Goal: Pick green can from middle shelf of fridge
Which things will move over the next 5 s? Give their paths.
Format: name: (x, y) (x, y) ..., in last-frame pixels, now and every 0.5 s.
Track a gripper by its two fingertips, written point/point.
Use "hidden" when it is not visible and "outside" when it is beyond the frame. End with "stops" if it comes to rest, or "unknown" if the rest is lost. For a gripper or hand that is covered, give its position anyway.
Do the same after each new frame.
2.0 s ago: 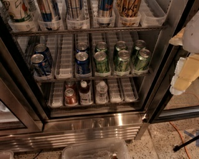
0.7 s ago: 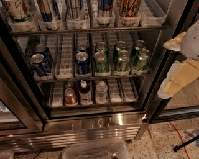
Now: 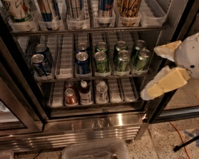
robot gripper: (143, 96)/(155, 50) (129, 95)/(148, 53) (118, 92)/(140, 49) (114, 93)/(139, 50) (102, 93)/(135, 55) (91, 90)/(130, 60) (83, 85)/(123, 60) (86, 84)/(126, 61) (93, 82)/(133, 65) (100, 82)/(143, 64) (100, 85)/(143, 63)

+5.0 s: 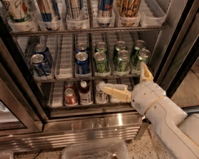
robot gripper: (100, 85)/(143, 63) (107, 86)/(152, 63) (123, 88)/(167, 63) (120, 91)/(161, 67) (112, 94)/(151, 70) (111, 88)/(149, 71) (103, 83)/(144, 72) (107, 80)/(147, 71) (105, 84)/(143, 73) (104, 88)/(140, 75) (104, 88)/(141, 75)

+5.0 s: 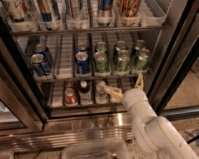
robot gripper: (104, 88)/(141, 75) (104, 85)/(141, 74) (108, 82)/(136, 73) (111, 79)/(132, 73) (109, 78)/(133, 71) (111, 74)/(134, 68) (112, 69)/(134, 64) (111, 67)/(134, 62) (110, 66)/(133, 61) (111, 63)/(133, 59) (112, 60)/(133, 57)

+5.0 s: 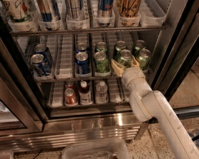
green soda can: (124, 61) (124, 61) (125, 59) (126, 56) (125, 53) (104, 61) (82, 70) (94, 69) (106, 68) (111, 71) (115, 74)
robot gripper: (112, 60)/(133, 57) (113, 60)/(132, 57) (114, 59)/(134, 56) (115, 57)/(135, 52) (114, 55)/(136, 47) (94, 65)/(112, 52) (72, 76)/(88, 60) (84, 75)/(102, 59) (96, 74)/(115, 59) (101, 77)/(119, 61) (106, 80)/(123, 64)

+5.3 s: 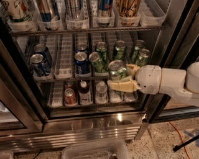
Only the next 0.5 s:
green soda can: (118, 76) (112, 87)
robot gripper: (109, 82)/(126, 66) (101, 95)/(120, 76)

